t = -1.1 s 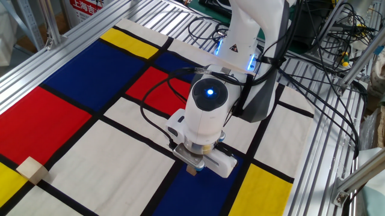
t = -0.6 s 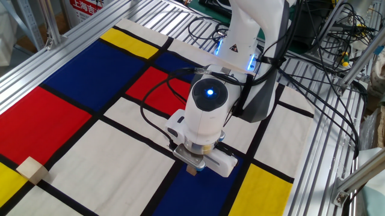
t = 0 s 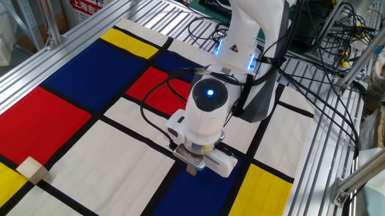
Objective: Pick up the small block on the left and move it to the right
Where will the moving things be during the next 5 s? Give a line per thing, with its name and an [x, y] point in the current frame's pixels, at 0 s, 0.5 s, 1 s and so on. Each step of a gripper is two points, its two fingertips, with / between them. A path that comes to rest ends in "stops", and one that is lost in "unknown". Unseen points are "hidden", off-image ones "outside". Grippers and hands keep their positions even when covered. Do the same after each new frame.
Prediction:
small wooden block: [192, 169] [192, 169] [192, 169] [194, 170] [197, 173] [200, 176] stops
gripper: [190, 165]/[197, 170] [190, 165]/[197, 170] [190, 165]/[197, 170] [190, 165]/[197, 170] [190, 165]/[197, 170] [190, 165]/[197, 170] [182, 160]/[205, 175] [183, 160]/[206, 176] [183, 154]/[207, 171] [166, 144]/[192, 159] [151, 133]/[178, 146]

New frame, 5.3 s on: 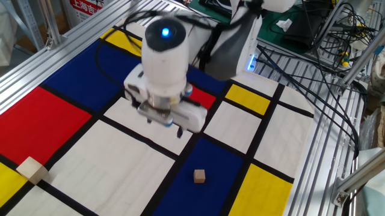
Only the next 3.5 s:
gripper: [151, 133]/[178, 146] [151, 133]/[178, 146] [151, 133]/[178, 146] [166, 121]/[166, 121] [171, 107]/[171, 107] [163, 103]/[163, 103] stops

